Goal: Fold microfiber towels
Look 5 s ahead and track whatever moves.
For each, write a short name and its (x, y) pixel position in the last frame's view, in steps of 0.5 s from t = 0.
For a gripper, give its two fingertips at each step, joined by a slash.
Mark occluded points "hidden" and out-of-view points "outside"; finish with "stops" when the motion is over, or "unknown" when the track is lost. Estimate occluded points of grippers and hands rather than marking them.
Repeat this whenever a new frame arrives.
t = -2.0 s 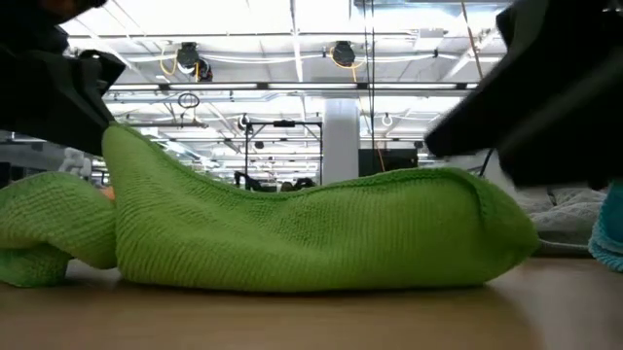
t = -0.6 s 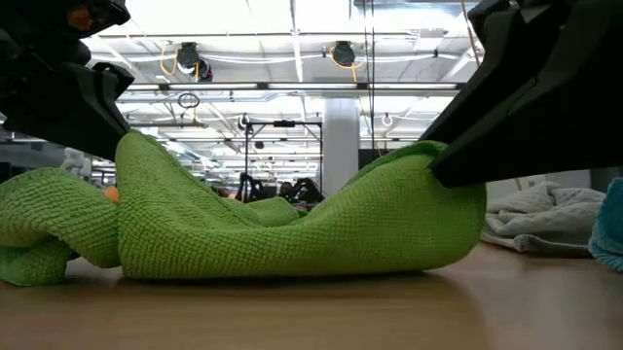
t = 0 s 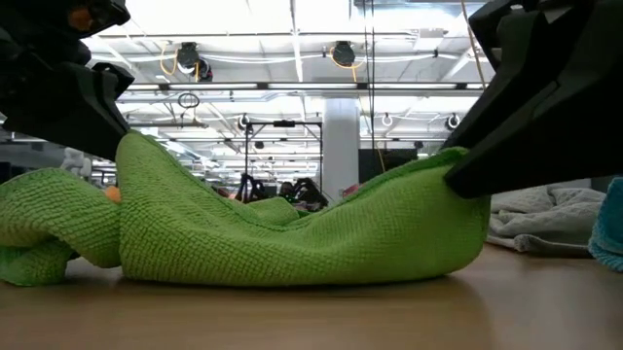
green microfiber towel: (241, 227) (243, 214) (215, 145) (240, 116) (242, 109) (233, 142) (253, 175) (245, 172) (214, 151) (201, 179) (191, 204)
robot's left gripper: (145, 163)/(144, 163) (145, 163)/(144, 163) (182, 12)/(182, 12) outside outside outside outside outside outside outside (25, 138)/(24, 138)
robot's right gripper: (446, 184)/(437, 175) (467, 159)/(465, 158) (385, 19)/(385, 19) outside outside outside (415, 36)/(414, 38) (362, 48)/(361, 49) (381, 26)/(380, 28) (319, 69)/(319, 70) (313, 121)/(314, 121)

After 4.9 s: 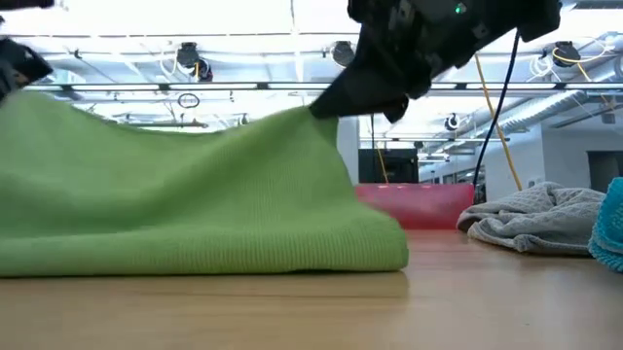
green microfiber towel: (190, 202) (193, 209) (197, 224) (200, 243) (193, 241) (173, 239) (170, 239) (170, 239) (173, 239) (175, 240) (190, 224)
robot's left gripper: (20, 124)/(18, 123) (41, 148)/(40, 147) (76, 167)/(70, 168) (90, 163)/(80, 162) (75, 233)/(68, 240) (92, 219)/(85, 226) (182, 98)/(174, 90) (257, 133)/(243, 126) (330, 237)/(330, 256) (331, 266)/(328, 275) (301, 194)/(300, 194)
robot's right gripper: (313, 113)/(313, 114) (322, 141)/(322, 141) (321, 149)/(329, 154) (310, 158)/(317, 165) (315, 229)/(318, 227) (309, 186)/(312, 184) (303, 180)/(305, 181) (341, 212)/(342, 211) (369, 202)/(369, 201) (364, 178)/(364, 177) (381, 165)/(372, 165)

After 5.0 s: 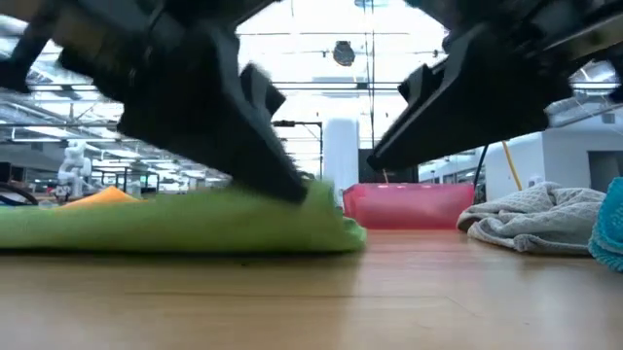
green microfiber towel: (190, 224) (202, 210) (207, 205) (203, 213) (200, 219) (200, 217) (202, 211) (204, 203) (196, 189) (187, 169) (179, 149)
robot's left gripper: (301, 194)/(300, 194) (294, 121)/(293, 120) (284, 137)/(280, 135) (286, 109)/(270, 105) (298, 131)/(303, 152) (294, 143)/(305, 165) (284, 128)/(285, 129) (262, 102)/(262, 102) (251, 109)/(250, 109) (241, 124)/(241, 124) (214, 50)/(213, 51)
robot's right gripper: (381, 165)/(372, 165) (337, 196)/(320, 180) (309, 196)/(308, 196) (294, 197)/(294, 197) (288, 196)/(288, 196) (283, 195)/(283, 195) (283, 195)/(283, 195) (366, 172)/(352, 169) (397, 232)/(364, 203) (370, 246)/(352, 228) (366, 175)/(365, 175)

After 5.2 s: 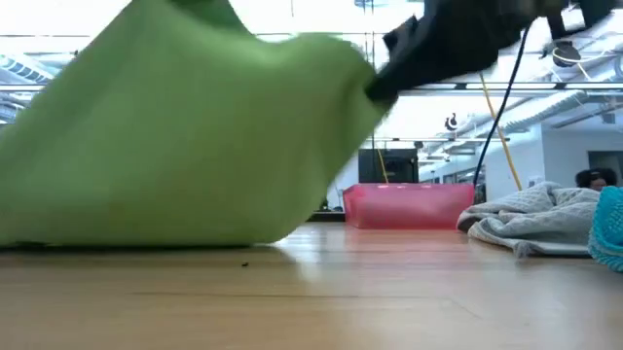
green microfiber towel: (175, 141) (259, 109) (272, 130) (243, 156) (239, 174) (244, 191) (248, 208) (244, 217) (241, 224) (239, 224) (230, 227)
robot's left gripper: outside outside (231, 25)/(228, 24) (153, 58)/(152, 58) (195, 116)/(194, 116) (207, 164)/(206, 164) (210, 179)/(210, 180) (209, 191)/(208, 192) (227, 149)/(225, 147) (204, 179)/(199, 177) (171, 226)/(163, 226)
robot's right gripper: (365, 96)/(364, 96) (357, 16)/(357, 16) (371, 25)/(371, 26) (354, 96)/(354, 97) (329, 124)/(329, 124) (335, 163)/(335, 163) (331, 167)/(332, 167) (329, 200)/(329, 200) (327, 172)/(334, 174) (259, 155)/(263, 158) (261, 231)/(261, 231)

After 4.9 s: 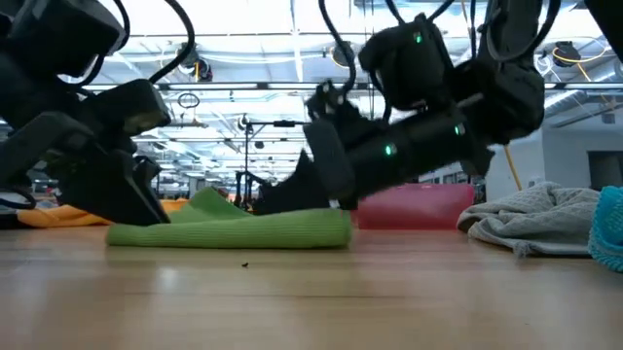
green microfiber towel: (231, 227) (229, 227) (229, 229) (223, 230) (217, 230) stops
robot's left gripper: (168, 235)/(161, 236) (208, 161)/(203, 160) (208, 222)/(207, 225) (203, 239)/(202, 242) (191, 172)/(186, 170) (178, 120)/(170, 116) (116, 194)/(93, 202) (151, 203)/(119, 233) (146, 225)/(114, 255) (130, 241)/(124, 247) (129, 242)/(125, 246)
robot's right gripper: (256, 212)/(257, 212) (251, 180)/(251, 180) (262, 209)/(262, 209) (268, 227)/(268, 227) (272, 155)/(272, 155) (327, 133)/(326, 134) (398, 142)/(390, 146) (395, 110)/(393, 116) (346, 169)/(346, 168) (319, 224)/(320, 203) (307, 248)/(306, 231)

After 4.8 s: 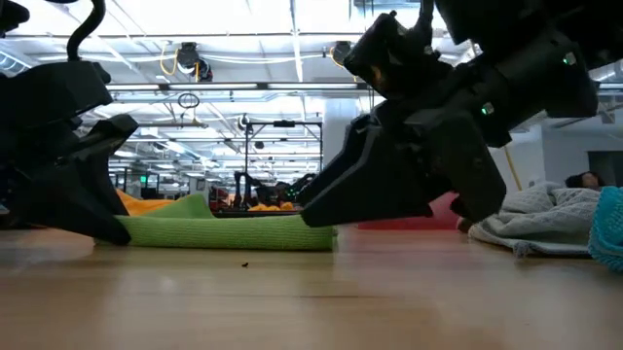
green microfiber towel: (214, 229) (214, 229) (210, 216) (206, 202) (193, 201) (203, 213) (207, 220) (208, 222) (206, 224) (201, 226) (201, 226)
robot's left gripper: (128, 244)/(125, 247) (126, 241)/(122, 244) (87, 165)/(84, 165) (106, 178)/(102, 178) (98, 155)/(91, 153) (151, 200)/(145, 199) (157, 221)/(152, 222) (165, 224)/(157, 227) (171, 220)/(159, 227) (173, 162)/(162, 161) (223, 130)/(215, 124)
robot's right gripper: (304, 222)/(303, 205) (307, 245)/(308, 242) (292, 172)/(292, 172) (284, 169)/(284, 170) (272, 153)/(273, 154) (291, 200)/(291, 201) (293, 202)/(298, 205) (249, 130)/(255, 136) (240, 231)/(241, 231) (245, 245)/(245, 245) (245, 245)/(245, 245)

